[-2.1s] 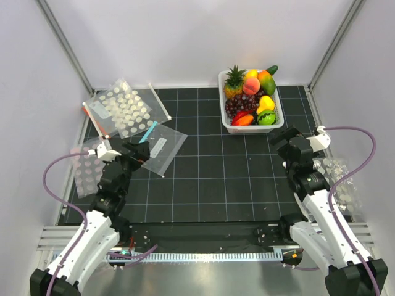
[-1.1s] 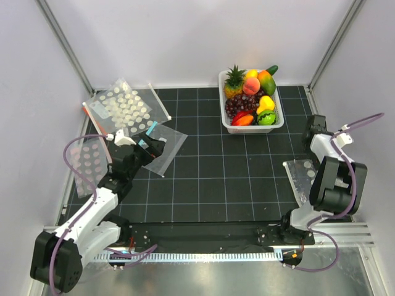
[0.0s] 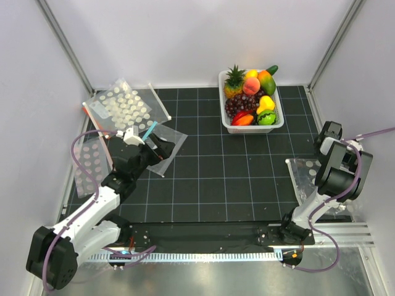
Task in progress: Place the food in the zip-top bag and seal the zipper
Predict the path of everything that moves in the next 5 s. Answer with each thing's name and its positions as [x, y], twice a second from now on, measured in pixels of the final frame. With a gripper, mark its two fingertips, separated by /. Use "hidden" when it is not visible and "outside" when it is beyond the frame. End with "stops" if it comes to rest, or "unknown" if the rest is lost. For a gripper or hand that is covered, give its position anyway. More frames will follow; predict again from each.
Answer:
clear zip-top bag with white dots: [323, 187] [319, 183] [313, 178] [312, 176] [307, 173] [289, 169] [251, 158] [228, 138] [215, 134] [201, 134] [188, 135]
robot's left gripper: [158, 149]/[173, 143] [158, 149]/[174, 142] [158, 149]/[173, 142] [158, 149]/[174, 143] [158, 149]/[173, 143] [158, 148]/[174, 142] [169, 147]/[184, 143] [181, 146]/[193, 148] [185, 146]/[196, 150] [191, 146]/[191, 146] [176, 141]/[176, 141]
robot's right gripper: [326, 160]/[328, 164] [320, 154]/[320, 154] [286, 133]/[291, 140] [277, 147]/[290, 162] [277, 160]/[285, 170] [262, 163]/[262, 163] [220, 150]/[220, 150] [212, 128]/[212, 128] [207, 124]/[207, 124] [194, 134]/[199, 137] [201, 142]/[214, 139]

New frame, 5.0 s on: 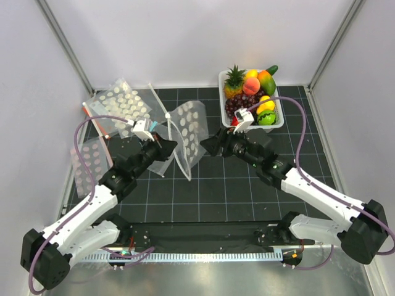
clear zip-top bag with white dots: [188, 135] [191, 140] [197, 140] [202, 140] [193, 143] [177, 148] [182, 146] [181, 142] [184, 138] [186, 139] [187, 140]
small green toy watermelon: [267, 118] [267, 118] [267, 118] [267, 118] [267, 118] [267, 118] [267, 118] [267, 118] hidden hidden [259, 117]
robot's left gripper: [176, 141]/[176, 141] [179, 147]/[179, 147] [187, 150]/[187, 150] [188, 151]/[190, 152] [173, 143]/[173, 143] [181, 151]/[181, 151] [188, 147]/[188, 147] [185, 143]/[185, 143] [191, 140]/[191, 140] [193, 142]/[193, 142] [194, 142]/[194, 142]
robot's right gripper: [201, 142]/[214, 140] [184, 162]/[193, 156] [191, 152]/[192, 152] [195, 149]/[196, 149] [198, 148]/[198, 148] [197, 152]/[197, 152] [207, 145]/[216, 145] [221, 131]/[238, 133] [251, 111]/[271, 117] [260, 114]/[279, 118] [261, 112]/[277, 118]

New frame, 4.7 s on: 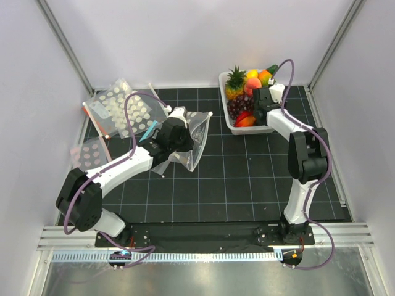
clear zip-top bag with white dots: [186, 139] [188, 140] [190, 143] [190, 147] [187, 150] [184, 149] [184, 150] [180, 151] [187, 151] [195, 151] [201, 152]
small green toy watermelon: hidden [259, 117] [230, 130] [210, 139] [208, 140] [206, 144] [205, 146] [198, 151] [205, 148] [210, 145] [212, 143]
robot's left gripper: [193, 142]/[193, 142] [196, 143]/[196, 143] [199, 145]/[199, 145] [201, 147]/[201, 147] [201, 145]/[201, 145] [200, 146]/[200, 146] [198, 144]/[198, 144] [204, 145]/[204, 145] [209, 145]/[209, 145] stops
robot's right gripper: [265, 114]/[280, 119] [253, 109]/[270, 115] [218, 133]/[233, 133] [205, 136]/[218, 134] [203, 138]/[216, 135] [202, 139]/[214, 137] [197, 143]/[212, 141] [193, 148]/[206, 145] [197, 146]/[207, 145] [205, 139]/[212, 138] [203, 140]/[216, 140]

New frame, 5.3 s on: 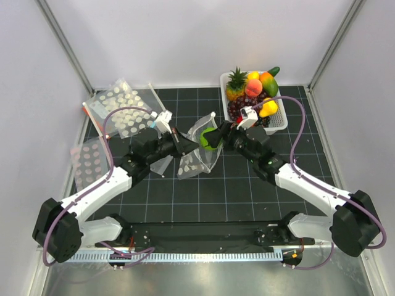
clear zip-top bag with white dots: [200, 149] [186, 154] [186, 152] [185, 154] [183, 154] [183, 153] [184, 151] [185, 149] [183, 148] [176, 146] [174, 143]
small green toy watermelon: [210, 139] [207, 156] [208, 158] [206, 159] [203, 160] [203, 158] [193, 156] [184, 154] [182, 153] [174, 153] [167, 154]
robot's left gripper: [198, 144]/[198, 144] [198, 145]/[198, 145] [197, 145]/[197, 145] [197, 147]/[197, 147] [196, 147]/[196, 147] [194, 145]/[194, 145] [193, 144]/[193, 144] [191, 142]/[191, 142] [191, 141]/[191, 141] [169, 136]/[169, 136] [170, 137]/[170, 137]
robot's right gripper: [205, 135]/[220, 135] [204, 139]/[218, 138] [206, 138]/[220, 139] [214, 140]/[228, 143] [227, 149]/[227, 149] [221, 159]/[221, 159] [189, 163]/[209, 161] [196, 156]/[214, 155] [207, 150]/[210, 150] [202, 136]/[202, 136] [203, 136]/[203, 136]

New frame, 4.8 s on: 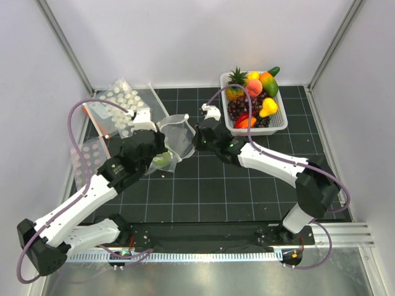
clear zip-top bag with white dots: [170, 144] [181, 142] [182, 142] [182, 143] [183, 145] [183, 146] [183, 146] [185, 147] [195, 153] [205, 159] [206, 159]
small green toy watermelon: [162, 157] [175, 149] [174, 150] [174, 151] [174, 152] [174, 153] [174, 153] [176, 154] [189, 161] [201, 168] [201, 168]
bunch of dark red grapes: [244, 107] [244, 107] [244, 107] [244, 106] [243, 106] [243, 103] [243, 101] [241, 105] [233, 117] [225, 129] [218, 137]
robot's left gripper: [163, 134]/[163, 134] [178, 141]/[178, 141] [179, 139]/[179, 139] [182, 140]/[182, 140] [183, 141]/[183, 141] [183, 141]/[183, 141] [184, 142]/[184, 142] [185, 141]/[185, 141] [188, 144]/[188, 144] [203, 147]/[203, 147] [203, 137]/[203, 137]
robot's right gripper: [195, 140]/[195, 140] [201, 140]/[215, 141] [223, 122]/[243, 127] [248, 105]/[268, 113] [239, 105]/[258, 110] [248, 103]/[253, 103] [256, 95]/[261, 96] [243, 106]/[248, 107] [220, 133]/[224, 132] [220, 130]/[225, 129] [223, 134]/[228, 133]

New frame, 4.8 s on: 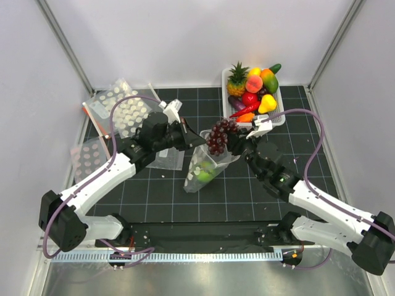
clear zip-top bag with white dots: [210, 162] [197, 152] [189, 146] [188, 147] [184, 143] [188, 150] [193, 153] [194, 153] [191, 152] [188, 148] [186, 136]
small green toy watermelon: [206, 172] [190, 160] [181, 149] [180, 149] [172, 146] [176, 154] [183, 157] [187, 152] [187, 148] [184, 144] [182, 135]
bunch of dark red grapes: [221, 135] [211, 142] [201, 148] [201, 148] [198, 149] [195, 153] [194, 158] [193, 161] [189, 161] [186, 158] [191, 150]
robot's left gripper: [205, 140]/[205, 140] [200, 135]/[200, 135] [194, 134]/[194, 134] [192, 134]/[192, 134] [192, 134]/[192, 134] [195, 136]/[195, 136] [199, 138]/[199, 138] [196, 137]/[196, 137] [187, 135]/[187, 135] [174, 132]/[174, 132] [172, 135]/[172, 135]
robot's right gripper: [225, 132]/[230, 131] [210, 146]/[215, 144] [203, 152]/[208, 149] [207, 150]/[211, 148] [199, 153]/[204, 151] [198, 149]/[202, 148] [194, 155]/[197, 153] [198, 147]/[209, 143] [204, 146]/[219, 145] [206, 136]/[206, 136] [195, 121]/[211, 121]

